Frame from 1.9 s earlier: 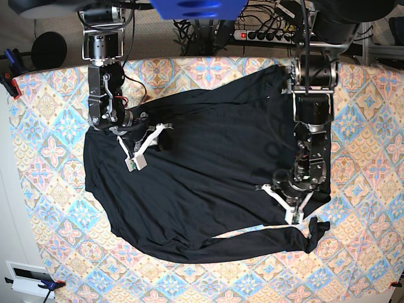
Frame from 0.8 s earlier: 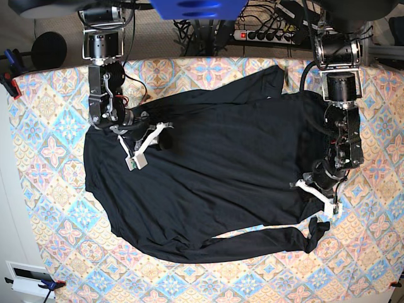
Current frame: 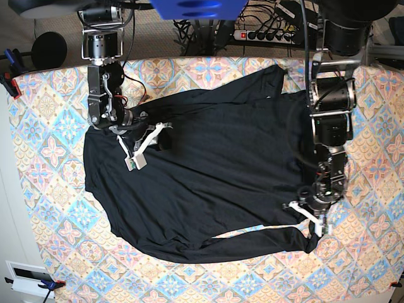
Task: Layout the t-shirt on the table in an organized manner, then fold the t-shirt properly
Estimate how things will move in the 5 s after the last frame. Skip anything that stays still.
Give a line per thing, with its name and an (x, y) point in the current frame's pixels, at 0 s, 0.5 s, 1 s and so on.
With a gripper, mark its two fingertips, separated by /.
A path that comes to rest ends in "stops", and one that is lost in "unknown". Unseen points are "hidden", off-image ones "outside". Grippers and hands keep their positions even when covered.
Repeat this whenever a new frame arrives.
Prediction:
robot's left gripper: (303, 212)/(303, 212) (314, 203)/(314, 203) (293, 205)/(293, 205) (332, 205)/(332, 205) (306, 207)/(306, 207) (304, 194)/(304, 195) (320, 197)/(319, 197) (352, 204)/(352, 204) (346, 201)/(346, 202) (319, 181)/(304, 176) (280, 147)/(272, 129)
robot's right gripper: (169, 142)/(165, 143) (169, 142)/(165, 143) (169, 141)/(165, 142) (169, 138)/(165, 138) (169, 137)/(165, 138) (170, 137)/(166, 138) (170, 135)/(166, 135) (171, 124)/(167, 125) (166, 124)/(162, 125) (117, 148)/(110, 149) (80, 123)/(73, 120)

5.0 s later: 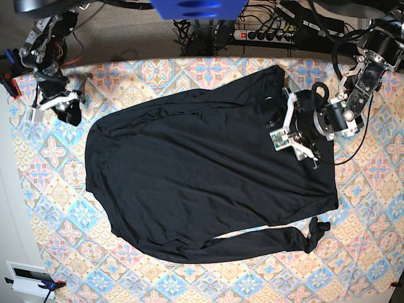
robot's left gripper: (280, 147)/(272, 129) (268, 97)/(262, 76) (285, 108)/(276, 86) (272, 99)/(264, 80) (265, 97)/(258, 78) (264, 88)/(258, 69) (267, 85)/(266, 83) (268, 93)/(268, 91) stops
robot's right gripper: (80, 123)/(73, 120) (79, 121)/(72, 118) (82, 116)/(75, 113) (84, 114)/(77, 110) (84, 114)/(77, 110) (84, 113)/(77, 110) (84, 113)/(77, 110) (100, 106)/(96, 102) (106, 104)/(104, 99) (100, 108)/(97, 103) (91, 114)/(85, 109)

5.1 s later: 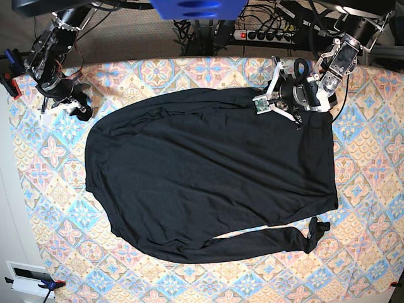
robot's left gripper: (269, 96)/(268, 94) (269, 96)/(268, 94) (269, 96)/(268, 94) (269, 96)/(268, 94) (266, 94)/(265, 92) (282, 88)/(281, 86) (279, 76)/(278, 75) (285, 89)/(284, 88) (305, 103)/(304, 102) (311, 110)/(310, 109) (339, 117)/(338, 116)
robot's right gripper: (91, 113)/(86, 107) (96, 117)/(90, 113) (104, 122)/(98, 117) (113, 128)/(110, 125) (111, 125)/(111, 125) (100, 123)/(100, 123) (92, 118)/(92, 118) (90, 115)/(90, 115) (105, 121)/(104, 121) (108, 138)/(108, 138) (109, 150)/(109, 150)

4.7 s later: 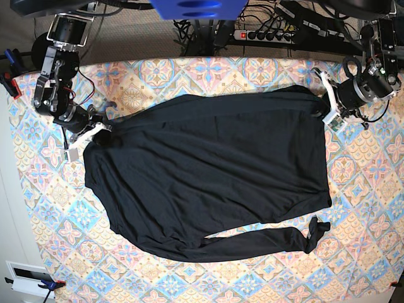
robot's left gripper: (316, 114)/(315, 113) (338, 108)/(337, 108) (338, 111)/(337, 110) (338, 111)/(337, 110) (339, 121)/(337, 121) (318, 138)/(317, 137) (310, 136)/(309, 135) (313, 137)/(299, 127) (318, 137)/(305, 127) (313, 133)/(303, 120) (312, 132)/(302, 119)
robot's right gripper: (108, 138)/(108, 138) (113, 153)/(113, 153) (118, 143)/(117, 143) (117, 149)/(117, 149) (117, 150)/(116, 149) (109, 152)/(108, 152) (109, 152)/(109, 152) (112, 158)/(104, 155) (77, 158)/(72, 153) (93, 135)/(90, 128) (91, 138)/(87, 132)

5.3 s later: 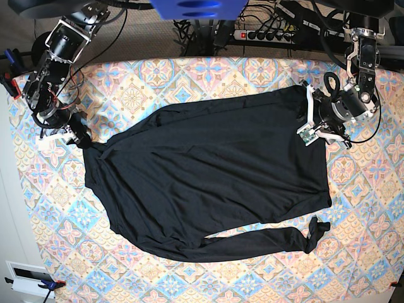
robot's left gripper: (312, 132)/(302, 119) (312, 131)/(302, 119) (311, 131)/(301, 119) (297, 126)/(289, 112) (293, 114)/(287, 99) (289, 99)/(285, 83) (279, 91)/(279, 76) (285, 92)/(285, 77) (289, 96)/(290, 82) (294, 99)/(294, 85) (301, 107)/(300, 94)
robot's right gripper: (90, 142)/(86, 135) (94, 152)/(90, 145) (100, 148)/(100, 148) stops

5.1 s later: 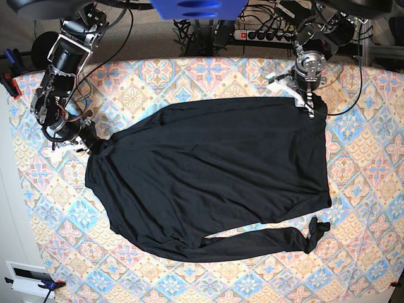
black long-sleeved t-shirt: (209, 174) (208, 175) (208, 174) (209, 172) (210, 169) (212, 174) (215, 181) (216, 187) (216, 189) stops
robot's left gripper: (306, 108)/(305, 96) (302, 102)/(301, 99) (288, 103)/(288, 102) (295, 90)/(295, 89) (303, 87)/(302, 86) (316, 95)/(315, 94) (320, 119)/(319, 118) (333, 133)/(332, 132) (334, 149)/(333, 148) (332, 151)/(331, 150) (320, 152)/(309, 136)
robot's right gripper: (101, 148)/(101, 147) (101, 147)/(101, 147) (92, 155)/(92, 155) (95, 136)/(95, 136) (94, 134)/(94, 134) (82, 141)/(82, 141) (93, 155)/(92, 155) (100, 161)/(100, 161) (98, 156)/(98, 156) (97, 156)/(97, 156) (95, 168)/(82, 164)

